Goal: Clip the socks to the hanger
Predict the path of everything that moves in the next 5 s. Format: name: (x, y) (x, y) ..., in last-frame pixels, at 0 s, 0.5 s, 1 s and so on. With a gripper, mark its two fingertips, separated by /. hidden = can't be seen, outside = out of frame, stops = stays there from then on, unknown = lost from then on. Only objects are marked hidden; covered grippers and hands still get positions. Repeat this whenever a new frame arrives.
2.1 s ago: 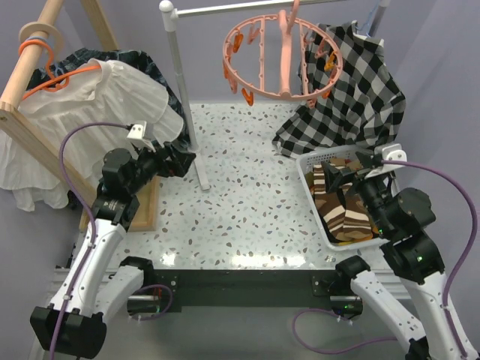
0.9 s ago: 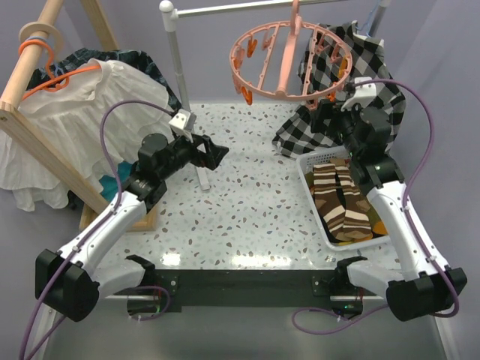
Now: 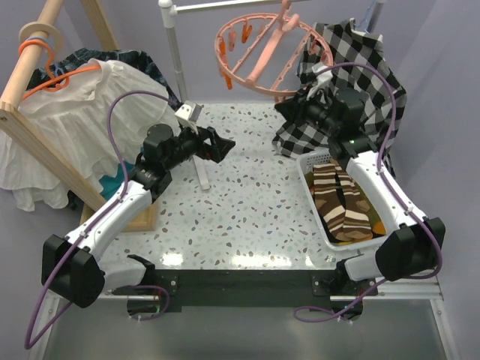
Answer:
pink round clip hanger: (273, 52) (251, 54) (249, 54) (248, 53) (249, 53) (249, 52) (252, 52) (259, 52) stops
white plastic basket: (349, 196) (349, 196) (349, 196) (349, 196) (349, 196) (349, 196) (349, 196) (349, 196) (349, 196) (349, 196) (336, 201)
brown striped sock: (329, 197) (329, 197) (329, 197) (329, 197) (329, 197) (329, 197) (329, 197) (329, 197) (329, 197) (329, 198) (314, 203)
brown striped sock: (353, 204) (353, 204) (353, 204) (353, 204) (353, 204) (353, 204) (353, 204) (353, 204) (353, 204) (353, 204) (340, 207)
robot's left gripper: (214, 132)/(234, 142) (213, 116)/(234, 125) (224, 105)/(243, 107) (234, 98)/(249, 99) (237, 99)/(252, 100) (236, 105)/(249, 106) (240, 104)/(248, 105) (243, 104)/(245, 104) stops
robot's right gripper: (276, 105)/(279, 103) (245, 113)/(249, 111) (244, 113)/(247, 111) (243, 113)/(246, 111) (244, 113)/(247, 111) (242, 114)/(246, 112) (243, 114)/(246, 111) (242, 123)/(255, 113) (291, 143)/(311, 137) (314, 163)/(328, 164) (306, 195)/(314, 195)

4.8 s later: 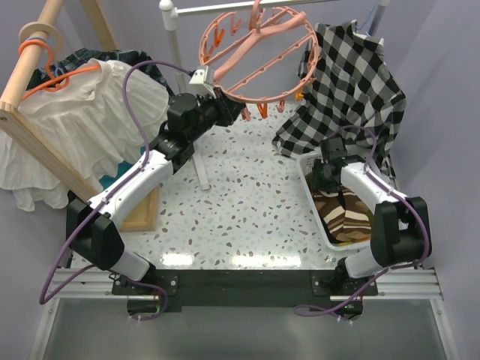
white plastic basket: (349, 196) (315, 207) (312, 206) stops
brown striped sock: (329, 200) (292, 209) (290, 210) (290, 208) (284, 193) (271, 167) (249, 138) (244, 165) (243, 161) (245, 151) (245, 150)
brown striped sock: (353, 204) (321, 211) (319, 210) stops
robot's right gripper: (314, 190)/(324, 191) (277, 191)/(287, 189) (275, 178)/(283, 177) (280, 193)/(280, 193) (282, 170)/(282, 170) (264, 136)/(264, 136) (248, 119)/(248, 119) (240, 152)/(240, 152) (241, 140)/(241, 140) (243, 133)/(243, 133) (243, 131)/(243, 131)

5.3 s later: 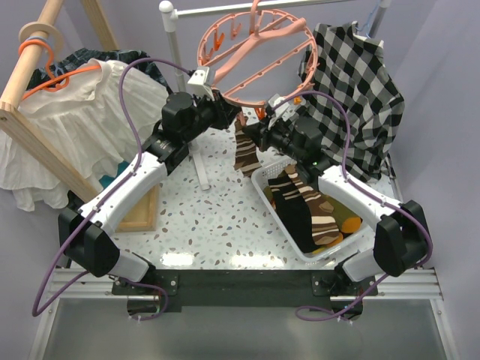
brown striped sock: (245, 149) (248, 146) (241, 142) (235, 138) (231, 141) (228, 141) (226, 139) (225, 139) (226, 138) stops
robot's left gripper: (237, 107)/(239, 108) (236, 108)/(241, 109) (230, 110)/(243, 113) (219, 106)/(233, 107) (213, 107)/(230, 109) (206, 116)/(226, 120) (224, 121)/(241, 124) (227, 110)/(245, 112) (231, 105)/(248, 107) (232, 104)/(246, 106) (234, 104)/(241, 105)
robot's right gripper: (244, 128)/(244, 127) (245, 124)/(245, 124) (243, 128)/(251, 121) (273, 116)/(284, 109) (259, 117)/(268, 110) (251, 118)/(259, 111) (245, 121)/(253, 113) (245, 121)/(253, 112) (245, 121)/(253, 112) (244, 123)/(253, 113) (258, 129)/(268, 121)

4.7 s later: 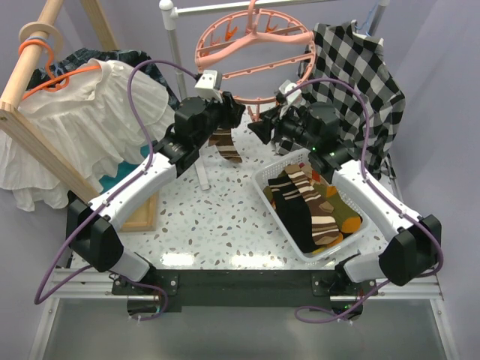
brown striped sock: (317, 208) (317, 208) (317, 208) (317, 208) (317, 208) (309, 208) (309, 208) (309, 208) (304, 200) (272, 162) (236, 163)
robot's right gripper: (249, 124)/(257, 115) (267, 138)/(278, 130) (282, 166)/(294, 160) (287, 175)/(296, 173) (294, 179)/(294, 179) (274, 193)/(276, 193) (270, 181)/(276, 176) (270, 194)/(272, 192) (277, 169)/(278, 169) (265, 122)/(265, 122) (234, 145)/(234, 145)

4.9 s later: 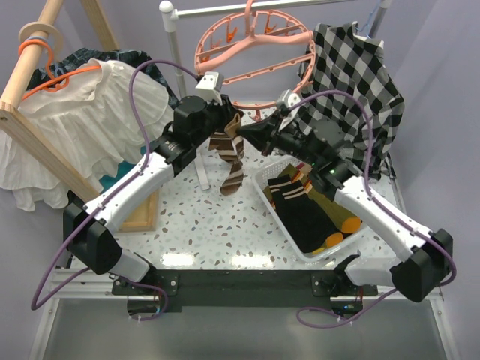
brown striped sock: (235, 156) (238, 184) (241, 174) (244, 165) (245, 160) (247, 157) (247, 157) (243, 162) stops
robot's right gripper: (238, 129)/(238, 129) (235, 156)/(235, 156) (241, 141)/(241, 141) (243, 135)/(243, 135) (244, 132)/(244, 132) (246, 130)/(246, 130) (247, 128)/(247, 128) (243, 130)/(243, 130) stops

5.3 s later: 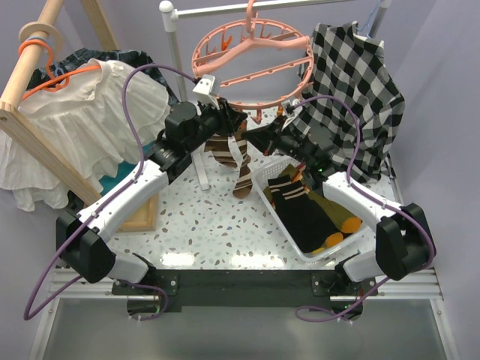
brown striped sock: (243, 161) (244, 159) (249, 153) stops
robot's right gripper: (243, 133)/(243, 133) (247, 130)/(247, 130) (248, 128)/(248, 128) (248, 126)/(249, 126) (250, 127)/(250, 127) (250, 125)/(250, 125) (249, 125)/(249, 124) (248, 125)/(248, 125) (247, 127)/(247, 127) (247, 123)/(247, 123) (246, 124)/(248, 122)

